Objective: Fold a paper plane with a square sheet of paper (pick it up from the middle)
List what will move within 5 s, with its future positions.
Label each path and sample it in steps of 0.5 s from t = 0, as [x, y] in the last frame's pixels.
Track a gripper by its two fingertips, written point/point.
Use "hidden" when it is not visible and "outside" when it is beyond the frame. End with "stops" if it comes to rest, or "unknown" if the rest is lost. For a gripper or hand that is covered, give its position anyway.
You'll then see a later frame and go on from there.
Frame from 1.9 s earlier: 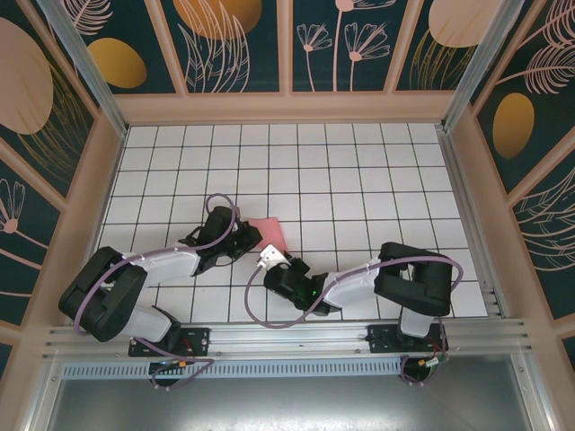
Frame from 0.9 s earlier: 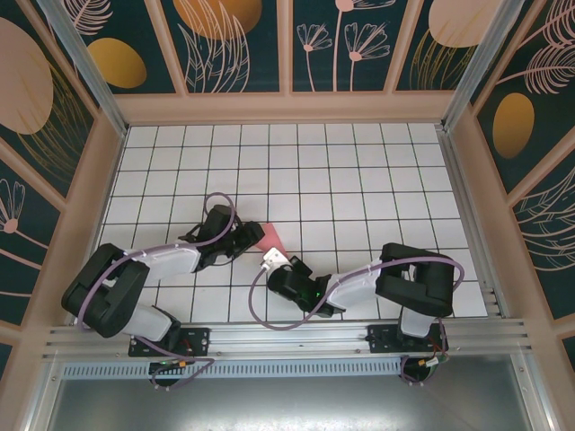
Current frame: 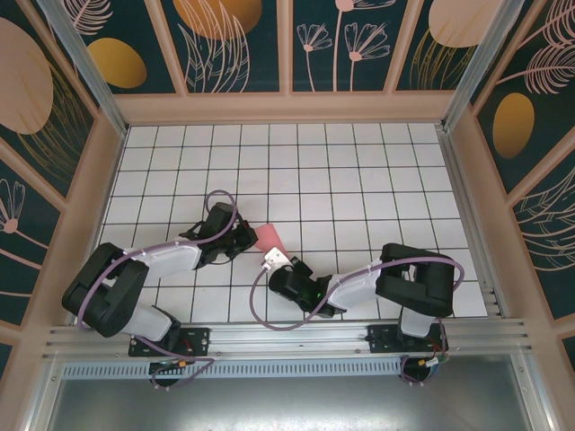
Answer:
robot's left gripper: [255, 237]/[255, 237] [254, 237]/[255, 237] [245, 234]/[258, 226] [254, 241]/[260, 237] [258, 237]/[258, 236] [254, 237]/[259, 234] [230, 232]/[244, 223] [239, 240]/[251, 233] [244, 238]/[260, 226] [247, 243]/[256, 235] [250, 240]/[252, 238]
robot's right gripper: [279, 263]/[281, 261] [280, 262]/[281, 261] [281, 261]/[281, 260] [280, 261]/[280, 261] [279, 262]/[282, 260] [280, 261]/[281, 260] [278, 256]/[278, 256] [273, 261]/[274, 261] [272, 264]/[272, 264] stops

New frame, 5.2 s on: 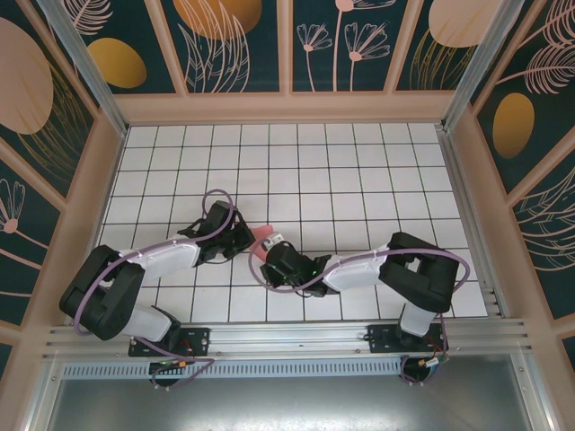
robot's left gripper: [252, 239]/[252, 239] [252, 241]/[252, 241] [238, 241]/[255, 230] [230, 238]/[244, 229] [240, 239]/[250, 233] [246, 243]/[255, 239] [252, 246]/[260, 242] [257, 248]/[265, 244] [259, 252]/[268, 247] stops
robot's right gripper: [266, 267]/[272, 263] [270, 267]/[274, 264] [277, 263]/[277, 263] [270, 262]/[270, 262] [267, 266]/[267, 266] stops

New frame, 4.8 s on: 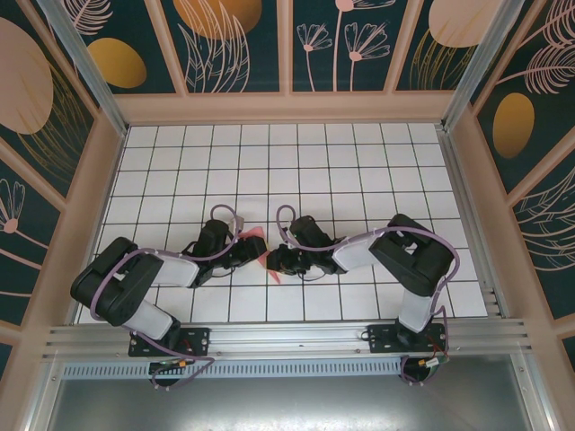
robot's right gripper: [266, 266]/[270, 267] [270, 268]/[272, 269] [275, 271]/[280, 271] [277, 272]/[279, 272] [275, 270]/[280, 271] [276, 274]/[281, 274] [276, 274]/[282, 274] [274, 276]/[281, 276] [268, 275]/[275, 273] [271, 276]/[278, 274] [274, 276]/[280, 274]

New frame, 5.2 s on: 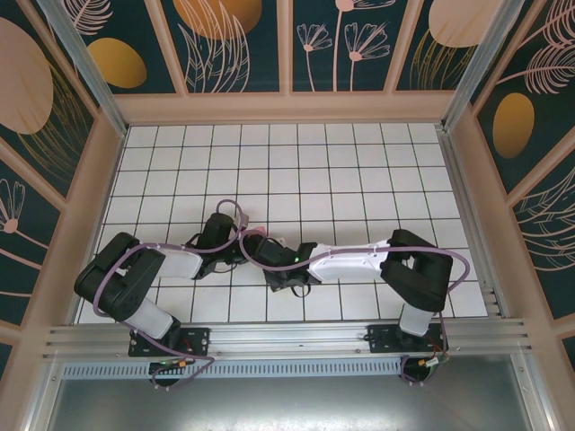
robot's right gripper: [275, 277]/[280, 275] [278, 277]/[279, 277] [276, 277]/[280, 276] [276, 279]/[282, 277] [279, 279]/[280, 279] [278, 268]/[289, 267] [273, 265]/[273, 265] [268, 268]/[268, 268] [279, 270]/[280, 270] [275, 263]/[276, 263] [266, 265]/[267, 266]

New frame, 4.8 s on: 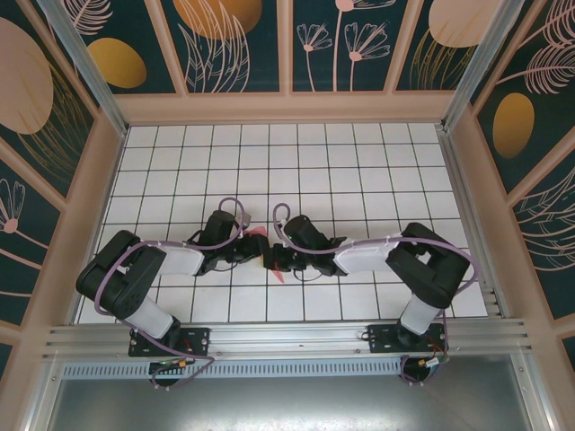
robot's left gripper: [263, 251]/[271, 248] [264, 251]/[271, 248] [263, 249]/[273, 246] [261, 248]/[272, 244] [246, 230]/[258, 225] [228, 216]/[240, 211] [251, 235]/[259, 231] [262, 240]/[270, 236] [265, 238]/[272, 234] stops
robot's right gripper: [263, 262]/[264, 262] [272, 267]/[273, 267] [273, 267]/[274, 267] [272, 268]/[273, 268] [272, 268]/[273, 268] [272, 268]/[273, 268] [272, 268]/[273, 268] [272, 268]/[273, 268] [275, 265]/[275, 266] [268, 273]/[269, 273] [280, 276]/[280, 276]

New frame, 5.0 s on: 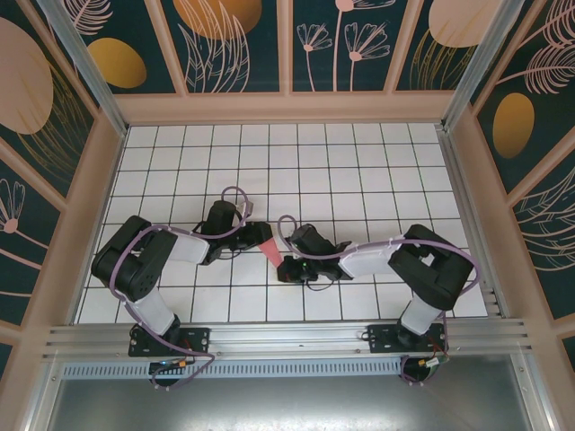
pink folded paper: [266, 243] [265, 243] [265, 243] [265, 243] [265, 243] [269, 247] [271, 251] [271, 252] [269, 255] [269, 257] [266, 259]
robot's left gripper: [266, 236]/[273, 233] [266, 236]/[273, 233] [266, 236]/[273, 233] [255, 233]/[264, 229] [233, 222]/[244, 217] [224, 220]/[236, 214] [236, 248]/[254, 241] [250, 250]/[271, 244] [249, 249]/[255, 248] [248, 252]/[253, 251] [248, 253]/[251, 252]
robot's right gripper: [280, 276]/[280, 276] [284, 270]/[284, 270] [278, 257]/[278, 257] [278, 258]/[279, 258] [278, 258]/[279, 258] [281, 267]/[282, 268] [297, 249]/[300, 251] [302, 253]/[309, 257] [274, 256]/[284, 258] [272, 258]/[283, 260] [267, 264]/[278, 265]

